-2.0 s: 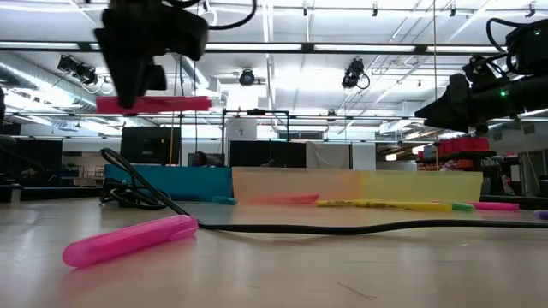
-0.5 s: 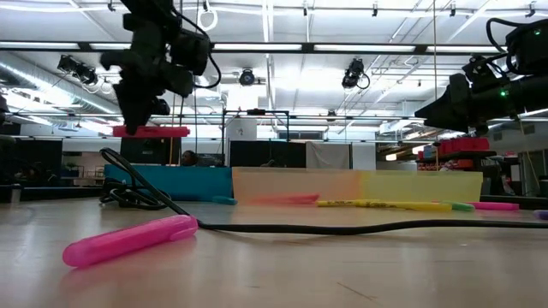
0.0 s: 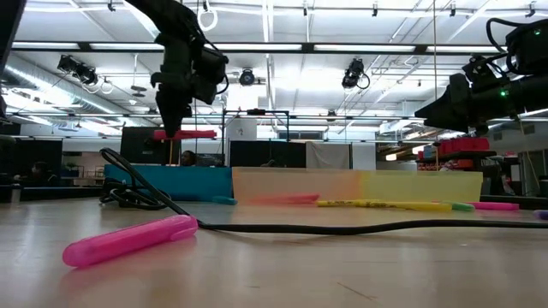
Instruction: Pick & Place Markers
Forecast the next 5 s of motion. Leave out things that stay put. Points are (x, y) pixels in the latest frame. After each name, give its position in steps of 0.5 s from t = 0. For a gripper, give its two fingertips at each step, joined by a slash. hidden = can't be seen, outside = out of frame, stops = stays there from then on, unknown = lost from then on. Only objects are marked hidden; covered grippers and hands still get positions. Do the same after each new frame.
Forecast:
red marker: (185, 134) (186, 142) (184, 151) (185, 168) hidden hidden hidden hidden hidden hidden hidden
robot's left gripper: (172, 139)/(171, 137) (175, 145)/(174, 144) (173, 153)/(173, 152) (175, 175)/(174, 174) (166, 193)/(165, 192) (169, 195)/(166, 194) (169, 190)/(166, 189) (190, 153)/(191, 151) (216, 114)/(218, 110) (222, 94)/(222, 91) (199, 79)/(203, 70)

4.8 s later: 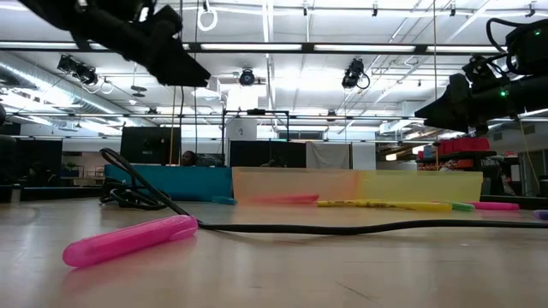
robot's left gripper: (209, 85)/(212, 76) (182, 85)/(185, 75) (169, 92)/(167, 81) (157, 102)/(155, 91) (156, 96)/(153, 83) stops
robot's right gripper: (415, 116)/(424, 124) (415, 116)/(423, 124) (415, 116)/(424, 124) (415, 116)/(424, 124) (415, 116)/(423, 124) (415, 116)/(424, 124) (415, 114)/(423, 122) (416, 102)/(425, 113) (417, 102)/(432, 115) (431, 98)/(452, 108) (438, 102)/(463, 112)

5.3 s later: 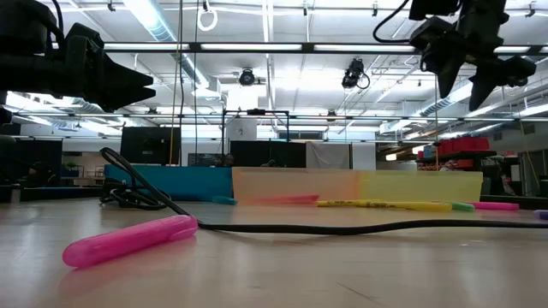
robot's right gripper: (446, 99)/(474, 110) (491, 84)/(528, 94) outside outside outside outside outside outside outside outside outside

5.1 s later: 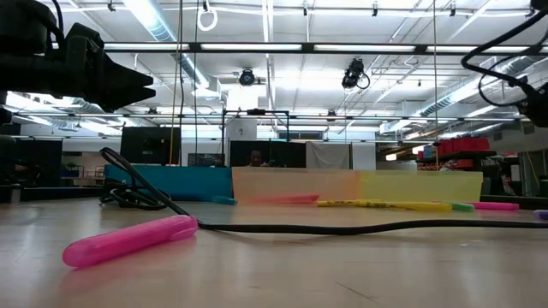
blue marker: hidden hidden (449, 112) (350, 78) (267, 42) (253, 9) hidden hidden hidden hidden hidden
robot's left gripper: (156, 95)/(153, 82) (156, 95)/(153, 83) (156, 95)/(153, 83) (156, 95)/(153, 83) (156, 95)/(153, 83) (156, 95)/(153, 83) (156, 95)/(153, 83) (156, 91)/(153, 74) (157, 45)/(142, 16) outside outside
robot's right gripper: outside outside (415, 111)/(417, 113) (307, 83)/(309, 85) (259, 34)/(261, 37) outside outside outside outside stops

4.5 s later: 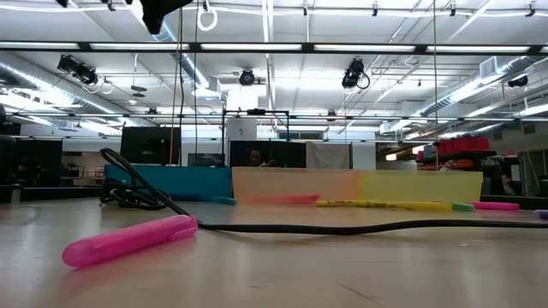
blue marker: hidden hidden hidden hidden hidden hidden (152, 23) (161, 50) (170, 89) (176, 112) (177, 137)
robot's left gripper: outside outside outside outside outside outside (168, 21)/(166, 15) (153, 64)/(150, 61) (162, 97)/(160, 96) (168, 113)/(167, 112) (170, 143)/(168, 142)

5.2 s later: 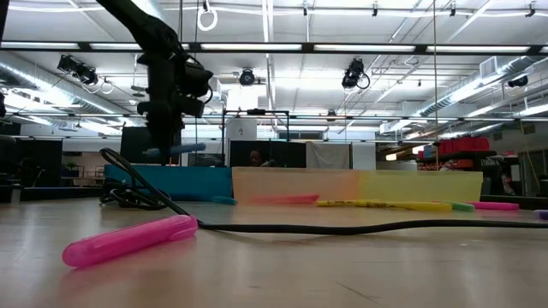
robot's left gripper: (168, 157)/(167, 156) (151, 189)/(149, 189) (154, 189)/(149, 189) (172, 165)/(172, 159) (194, 103)/(195, 90) (199, 36)/(197, 18) outside outside outside outside outside

